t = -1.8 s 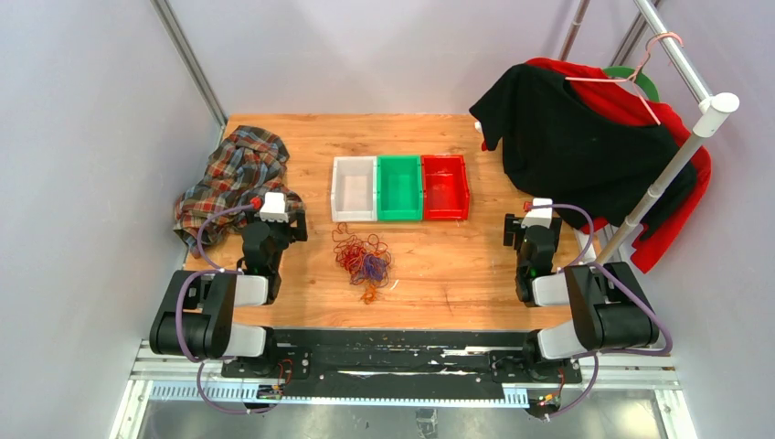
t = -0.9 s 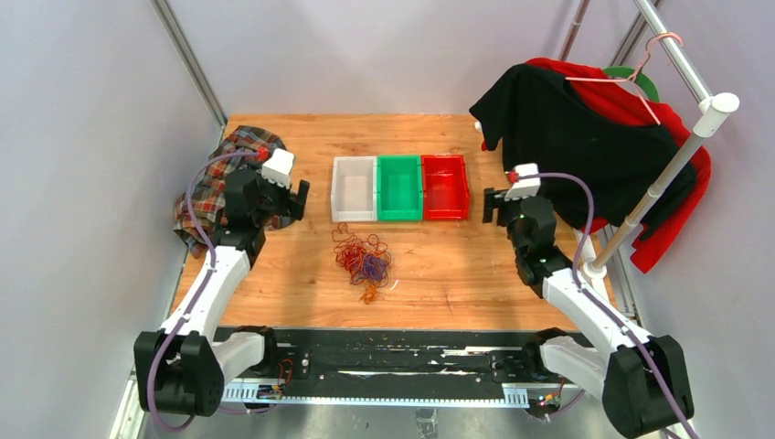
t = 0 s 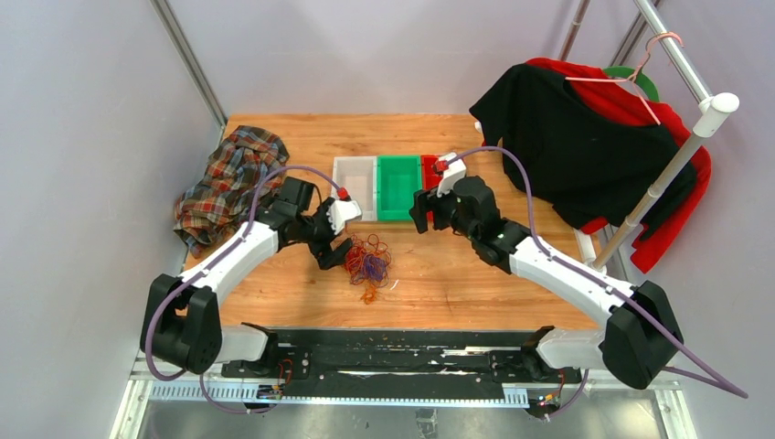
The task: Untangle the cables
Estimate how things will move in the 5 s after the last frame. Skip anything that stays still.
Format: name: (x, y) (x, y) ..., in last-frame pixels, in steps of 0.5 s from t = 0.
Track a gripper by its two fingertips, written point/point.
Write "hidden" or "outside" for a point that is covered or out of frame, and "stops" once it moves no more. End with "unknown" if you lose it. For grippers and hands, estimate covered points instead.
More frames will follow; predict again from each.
red cable: (354, 253) (354, 253) (354, 253) (354, 253) (354, 249) (353, 246) (349, 245) (348, 243) (342, 247) (345, 236) (347, 222)
red cable: (352, 249) (352, 249) (352, 249) (352, 249) (356, 249) (356, 249) (354, 249) (354, 249) (345, 273) stops
robot's left gripper: (335, 234)/(346, 261) (341, 244)/(344, 252) (339, 239)/(344, 258) (343, 244)/(345, 253) (344, 244)/(344, 244) (345, 226)/(345, 226) (349, 224)/(349, 224) (350, 220)/(350, 220) (348, 191)/(348, 191) (337, 146)/(337, 146) (341, 136)/(341, 136)
robot's right gripper: (412, 210)/(438, 199) (411, 219)/(432, 210) (391, 240)/(415, 225) (396, 240)/(418, 225) (395, 243)/(418, 226) (370, 236)/(391, 215) (348, 227)/(369, 207) (349, 216)/(372, 201) (362, 220)/(387, 208) (378, 224)/(403, 212) (341, 216)/(363, 194)

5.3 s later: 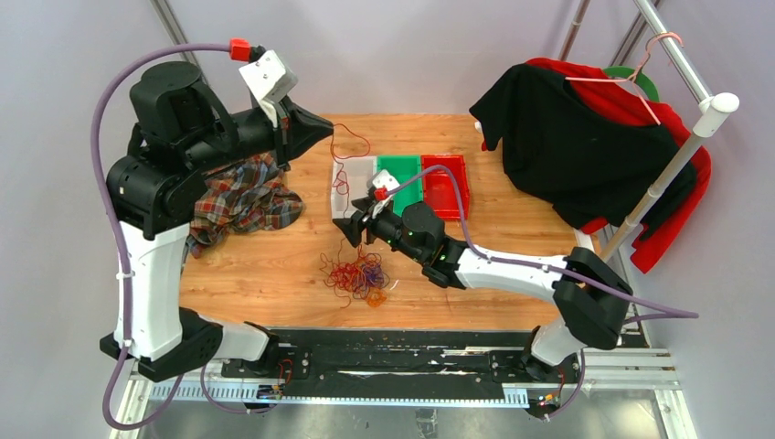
red cable: (346, 216) (351, 218) (353, 246) (354, 251) (353, 246) (349, 229) (337, 201) (307, 162) (223, 60) (286, 94) (342, 129)
red cable: (346, 274) (352, 266) (353, 264) (354, 263) (355, 262) (356, 260) (352, 258) (348, 256) (350, 261) (349, 257) (348, 253)
robot's left gripper: (334, 128)/(334, 128) (319, 135)/(321, 137) (328, 190)/(344, 216) (347, 212)/(358, 235) (355, 206)/(355, 206) (346, 187)/(346, 187) (323, 119)/(323, 119) (273, 53)/(273, 53) outside outside (332, 73)/(332, 73)
robot's right gripper: (333, 220)/(349, 204) (357, 219)/(357, 219) (371, 213)/(372, 213) (365, 215)/(365, 214) (353, 219)/(361, 210) (346, 215)/(354, 208) (353, 235)/(362, 228) (354, 250)/(363, 244) (367, 261)/(376, 255) (382, 263)/(390, 258) (409, 254)/(423, 248)

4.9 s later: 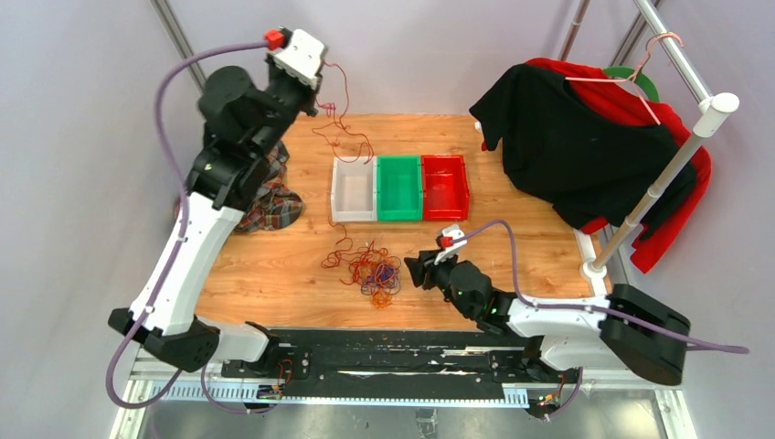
red cable: (340, 124) (351, 152) (359, 174) (357, 164) (357, 163) (359, 178) (355, 180) (349, 175) (342, 178) (341, 183) (347, 190)
robot's left gripper: (323, 58)/(323, 58) (351, 105)/(351, 105) (349, 111)/(349, 111) (347, 88)/(347, 88) (351, 145)/(351, 145) (352, 152)/(352, 152) (319, 139)/(319, 139) (321, 145)/(321, 145) (301, 155)/(301, 155) (315, 153)/(315, 153) (348, 157)/(348, 157)
robot's right gripper: (405, 258)/(418, 252) (423, 246)/(440, 241) (427, 248)/(444, 243) (426, 250)/(442, 246) (426, 251)/(441, 246) (425, 249)/(439, 245) (416, 227)/(435, 222) (373, 184)/(388, 175) (358, 164)/(368, 159) (356, 176)/(362, 173) (391, 173)/(398, 171)

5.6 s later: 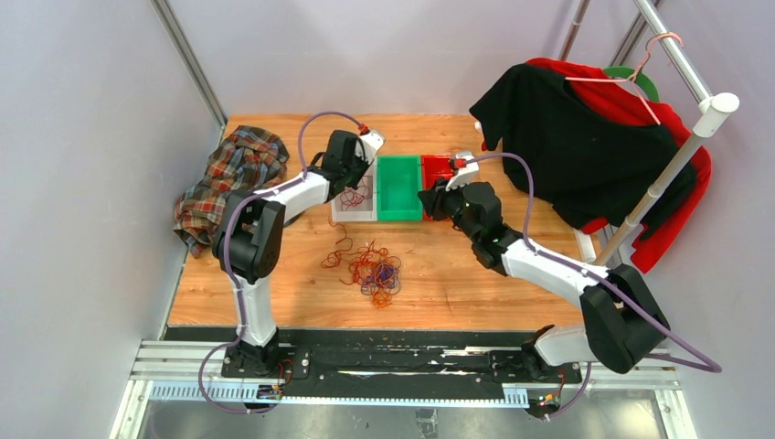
robot's left gripper: (356, 172)/(356, 172) (357, 178)/(357, 178) (352, 186)/(358, 194) (338, 162)/(356, 181) (349, 171)/(358, 181) (356, 186)/(357, 187) (345, 175)/(362, 199) (336, 228)/(337, 260) (336, 246)/(333, 272) (333, 248)/(333, 248) (338, 233)/(338, 233)
robot's right gripper: (419, 192)/(425, 191) (426, 191)/(432, 189) (430, 190)/(437, 189) (432, 191)/(440, 189) (431, 193)/(439, 191) (432, 194)/(438, 193) (427, 196)/(441, 193) (420, 207)/(434, 203) (418, 212)/(430, 208) (414, 214)/(424, 211) (380, 234)/(399, 221)

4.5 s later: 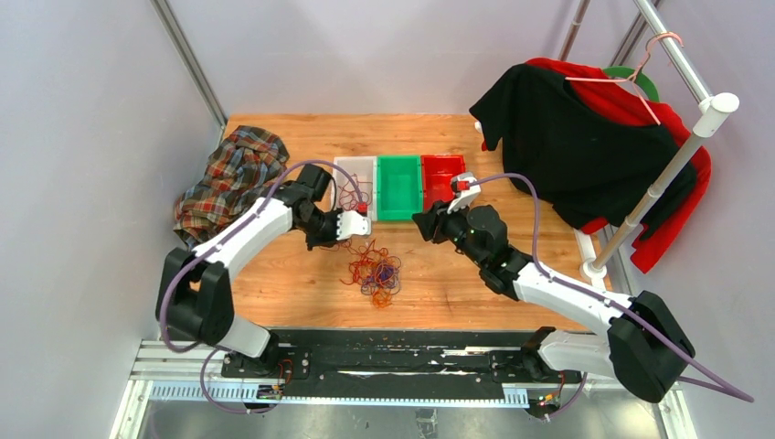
red cable: (355, 249) (349, 247) (344, 246) (344, 236) (351, 197) (343, 178) (348, 182) (352, 186) stops
robot's left gripper: (333, 246)/(333, 246) (340, 230)/(340, 230) (342, 237)/(342, 237) (342, 229)/(342, 229) (334, 193)/(334, 193) (322, 169)/(322, 169) (335, 188)/(335, 188) (339, 166)/(339, 166) (350, 163)/(350, 163) (354, 173)/(354, 173) (351, 188)/(351, 188)
robot's right gripper: (413, 215)/(423, 212) (372, 237)/(391, 223) (350, 233)/(369, 217) (349, 230)/(368, 217) (370, 245)/(384, 237) (399, 255)/(417, 247) (388, 227)/(413, 216) (403, 226)/(428, 216) (416, 222)/(441, 214) stops

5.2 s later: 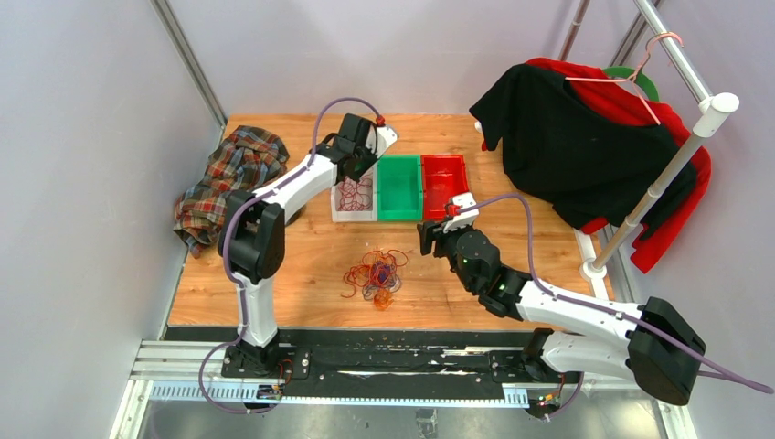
robot's left gripper: (355, 165)/(359, 170) (338, 159)/(360, 183) (347, 239)/(359, 263) (348, 263)/(357, 275) (349, 267)/(349, 267) (349, 249)/(349, 249) (351, 238)/(351, 238) (351, 236)/(351, 236) (349, 216)/(349, 216) (338, 223)/(345, 235) (338, 243)/(349, 256)
robot's right gripper: (419, 224)/(443, 216) (420, 222)/(444, 215) (422, 221)/(447, 214) (423, 222)/(447, 215) (409, 235)/(432, 226) (369, 244)/(391, 231) (353, 245)/(373, 229) (344, 241)/(364, 225) (355, 252)/(374, 239) (369, 260)/(387, 250) (377, 259)/(388, 253)

